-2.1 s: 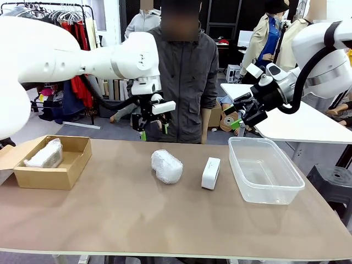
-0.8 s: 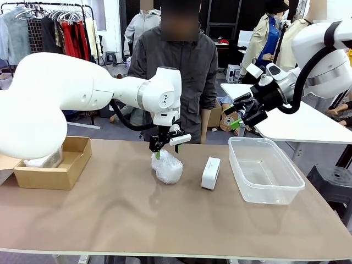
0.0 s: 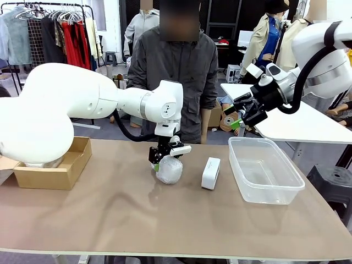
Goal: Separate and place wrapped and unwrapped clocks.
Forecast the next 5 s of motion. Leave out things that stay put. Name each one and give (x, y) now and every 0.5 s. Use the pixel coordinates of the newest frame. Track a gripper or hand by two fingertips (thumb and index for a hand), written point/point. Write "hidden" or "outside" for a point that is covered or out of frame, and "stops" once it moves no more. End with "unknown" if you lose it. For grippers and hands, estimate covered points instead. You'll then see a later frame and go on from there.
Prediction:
bubble-wrapped clock: (167, 166) (163, 163) (157, 143) (156, 119) (151, 104) (151, 105) (151, 105) (151, 105) (151, 105) (137, 97) (106, 86)
hand on the left: outside (153, 121)/(154, 125) (136, 141)/(133, 145) (139, 142)/(136, 146) stops
robot's left gripper: (158, 170)/(175, 166) (159, 165)/(169, 162) (155, 144)/(164, 140) (158, 117)/(163, 111) (152, 106)/(156, 100) (152, 108)/(156, 102) (152, 108)/(156, 102) (152, 108)/(156, 102) (152, 108)/(156, 102) (147, 97)/(145, 91) (108, 88)/(99, 83)

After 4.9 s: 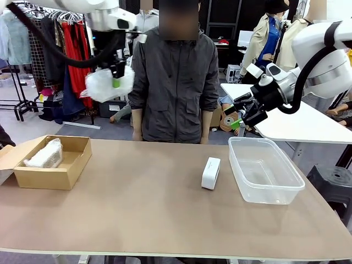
bubble-wrapped clock: (109, 84) (94, 93) (78, 101) (68, 111) (64, 123) (65, 141) (67, 153) stops
hand on the left: (141, 141)/(138, 146) (141, 141)/(138, 146) (140, 141)/(138, 146) (140, 141)/(137, 146) (140, 141)/(137, 146) (139, 141)/(136, 146) (140, 141)/(137, 146) (142, 141)/(139, 146) (142, 134)/(142, 139) stops
robot's left gripper: (117, 86)/(109, 81) (86, 98)/(74, 94) (78, 106)/(65, 102) (80, 104)/(67, 101) (70, 122)/(57, 120) (72, 141)/(60, 140) (72, 151)/(60, 150) (73, 157)/(60, 157) (76, 152)/(55, 151) (78, 145)/(55, 144) (78, 145)/(55, 143)

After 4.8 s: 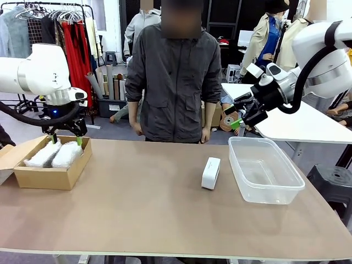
hand on the left: (142, 133)/(140, 136) (142, 136)/(141, 139) (142, 135)/(141, 138) outside outside outside outside (124, 135)/(123, 139) stops
hand on the right: (202, 141)/(204, 144) (204, 142)/(206, 146) (203, 142)/(205, 145) outside outside outside outside (187, 141)/(189, 145) (196, 142)/(203, 146) (199, 133)/(209, 140) (194, 124)/(209, 137)
robot's left gripper: (78, 145)/(55, 143) (79, 145)/(56, 143) (91, 138)/(76, 131) (95, 119)/(90, 113) (94, 108)/(94, 103) (92, 102)/(99, 94) (88, 103)/(96, 91) stops

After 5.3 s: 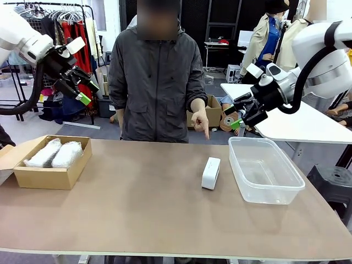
hand on the left: (124, 134)/(122, 139) (123, 134)/(122, 139) (125, 133)/(124, 137) (126, 132)/(124, 137) (130, 131)/(128, 136) (137, 132)/(135, 137) stops
hand on the right: (193, 125)/(208, 139) (190, 122)/(204, 137) (190, 120)/(203, 135) (189, 119)/(202, 135) (191, 118)/(202, 134) (196, 116)/(207, 132) (198, 117)/(209, 133) (198, 118)/(208, 133) (197, 118)/(207, 133) stops
robot's right gripper: (226, 114)/(232, 126) (226, 114)/(232, 126) (226, 114)/(232, 126) (226, 114)/(232, 126) (226, 114)/(232, 126) (226, 114)/(232, 126) (226, 114)/(232, 126) (226, 114)/(232, 126) (216, 114)/(220, 126) (208, 113)/(206, 124) (219, 117)/(208, 126)

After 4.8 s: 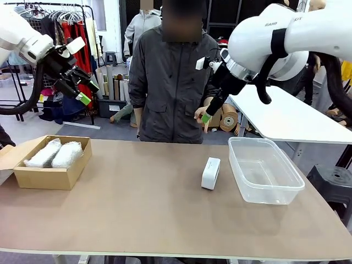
robot's right gripper: (213, 110)/(204, 120) (221, 126)/(211, 135) (222, 123)/(211, 132) (222, 123)/(211, 132) (225, 122)/(211, 131) (229, 129)/(207, 138) (226, 146)/(202, 148) (227, 151)/(203, 153) (228, 156)/(204, 155) (220, 163)/(198, 158) (222, 167)/(201, 161)

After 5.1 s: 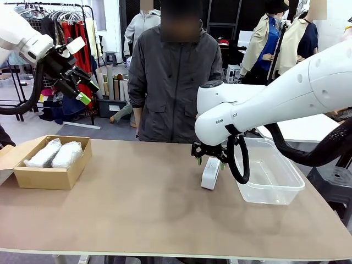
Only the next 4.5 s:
unwrapped white clock: (211, 173) (211, 174) (211, 172) (204, 164) (197, 148) (191, 125) (191, 108) (191, 104) stops
robot's right gripper: (223, 168)/(202, 163) (224, 175)/(205, 170) (219, 175)/(208, 172) (212, 165)/(200, 163) (203, 150)/(190, 150) (197, 122)/(184, 125) (196, 100)/(183, 104) stops

